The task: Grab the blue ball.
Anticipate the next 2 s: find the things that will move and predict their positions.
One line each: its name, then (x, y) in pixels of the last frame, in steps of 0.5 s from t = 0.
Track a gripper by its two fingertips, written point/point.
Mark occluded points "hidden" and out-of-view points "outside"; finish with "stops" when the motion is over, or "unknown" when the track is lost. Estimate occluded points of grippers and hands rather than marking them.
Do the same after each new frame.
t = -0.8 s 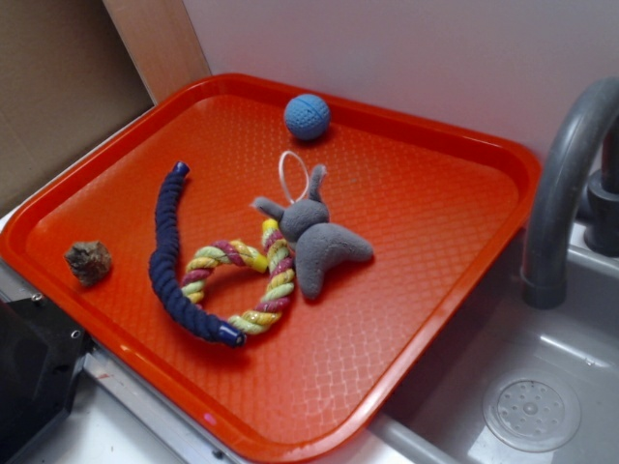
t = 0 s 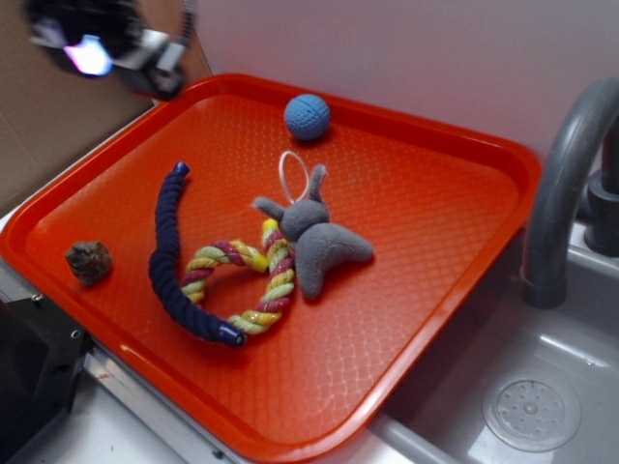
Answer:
blue knitted ball: (307, 117) hidden (314, 115) (239, 82) (164, 49)
robot's right gripper: (91, 68)/(152, 82) (249, 98)/(297, 118) (293, 93)/(339, 116) (300, 107)/(334, 123) (199, 59)/(234, 72)

